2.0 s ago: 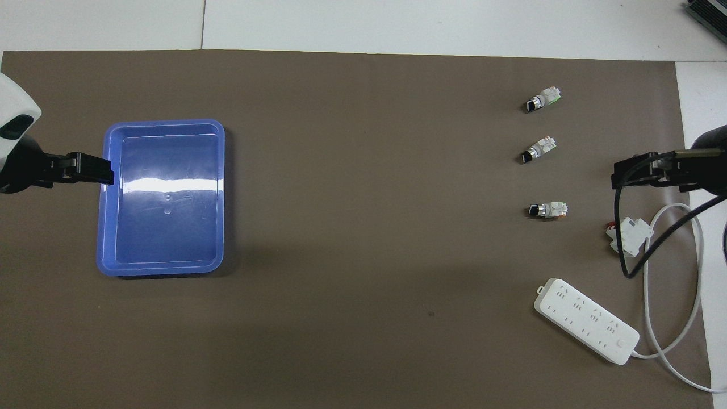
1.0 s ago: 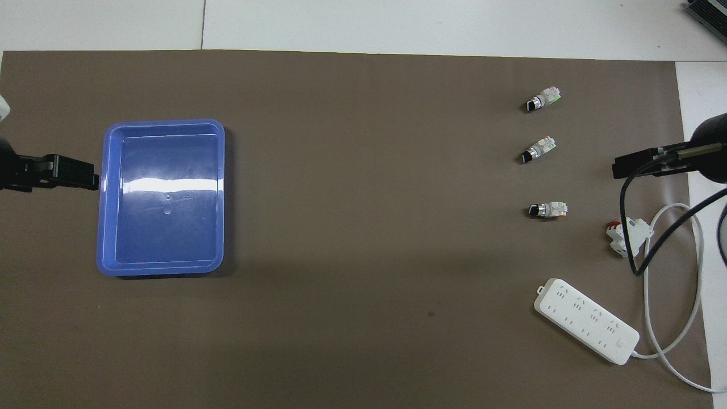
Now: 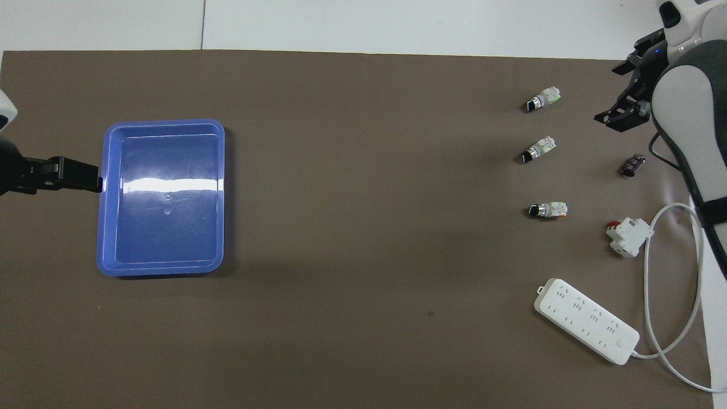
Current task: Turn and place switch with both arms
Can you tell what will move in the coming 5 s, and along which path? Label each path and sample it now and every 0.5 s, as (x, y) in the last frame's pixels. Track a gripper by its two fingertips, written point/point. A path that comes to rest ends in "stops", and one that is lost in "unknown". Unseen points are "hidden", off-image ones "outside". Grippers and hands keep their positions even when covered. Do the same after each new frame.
white rotary switch with black knob: (544, 99) (544, 99) (544, 99) (544, 99) (544, 99) (544, 99) (545, 100) (550, 109) (552, 110) (540, 108) (474, 131)
robot's left gripper: (96, 184)/(33, 186) (93, 173)/(31, 175) (95, 173)/(33, 175) (99, 177)/(37, 179) (105, 185)/(45, 187) (109, 189)/(49, 191) (113, 191)/(55, 194) (115, 195)/(57, 198) (126, 198)/(71, 202) (172, 193)/(128, 200) (251, 178)/(217, 186)
robot's right gripper: (616, 72)/(600, 117) (577, 80)/(579, 121) (558, 76)/(569, 115) (556, 77)/(571, 112) (548, 79)/(565, 113) (550, 82)/(567, 115) (545, 88)/(559, 118) (547, 100)/(555, 119) (550, 104)/(553, 116) (542, 101)/(544, 115) (475, 125)/(477, 141)

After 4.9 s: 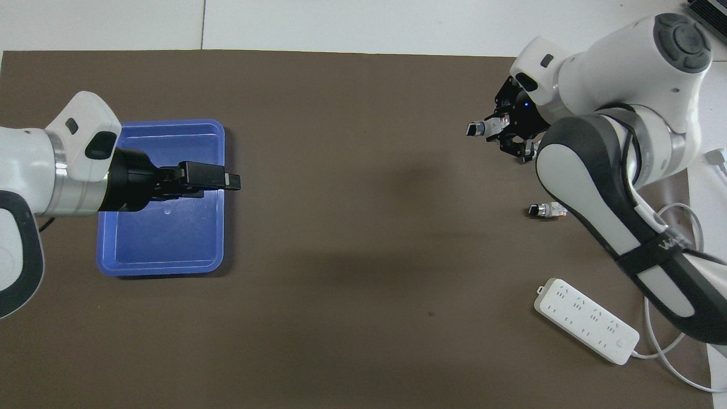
white rotary switch with black knob: (487, 127) (415, 150) (369, 163) (352, 171) (356, 168) (359, 165) (363, 163) (367, 162) stops
robot's left gripper: (235, 181)/(201, 189) (292, 170)/(264, 174) (315, 166)/(296, 166) (326, 178)/(312, 175) (284, 178)/(276, 175) (323, 179)/(314, 175) (324, 172)/(316, 167) (351, 161)/(340, 156) (356, 161)/(346, 156) stops
robot's right gripper: (490, 122)/(492, 138) (416, 144)/(419, 161) (375, 155)/(377, 173) (359, 163)/(360, 183) (366, 157)/(367, 177) (366, 154)/(368, 175) (371, 154)/(371, 175) (375, 153)/(376, 174) stops

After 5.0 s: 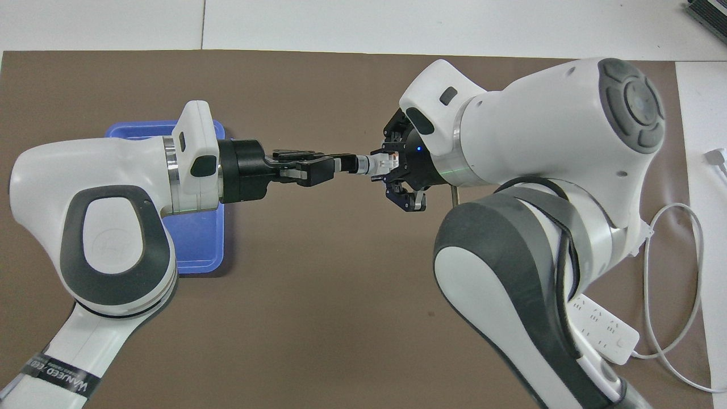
white rotary switch with black knob: (369, 165) (371, 165) (373, 165) (375, 164) (379, 159) (381, 158) (381, 157) (375, 156) (355, 169) (308, 186) (219, 202)
robot's left gripper: (353, 159)/(350, 158) (355, 159)/(352, 160) (356, 158)/(353, 161) (356, 157)/(354, 162) (359, 151)/(359, 158) (362, 150)/(362, 157) (361, 151)/(361, 158) (359, 147)/(359, 154) (345, 159)/(344, 165) (296, 177)/(292, 181) (208, 197)/(203, 198)
robot's right gripper: (377, 155)/(378, 176) (379, 156)/(380, 176) (381, 156)/(382, 176) (383, 155)/(383, 175) (387, 150)/(387, 171) (389, 149)/(389, 170) (388, 149)/(389, 171) (385, 136)/(386, 196) (388, 134)/(389, 194) (416, 128)/(415, 188) (479, 124)/(465, 181)

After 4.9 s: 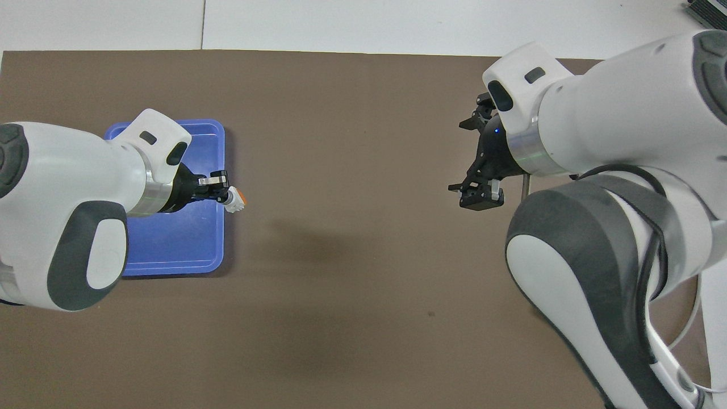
white rotary switch with black knob: (232, 199) (163, 215) (152, 218) (141, 223) (131, 228) stops
robot's left gripper: (223, 190)/(218, 192) (154, 208)/(149, 208) (136, 217)/(131, 216) (121, 198)/(111, 197) (96, 188)/(84, 185) (76, 193)/(62, 191) (75, 193)/(60, 191) (74, 193)/(56, 191) (88, 185)/(27, 180) (88, 171)/(25, 166) (89, 169)/(27, 164)
robot's right gripper: (465, 128)/(454, 186) (548, 123)/(514, 168) (622, 155)/(566, 173) (658, 188)/(597, 183) (653, 189)/(591, 184) stops

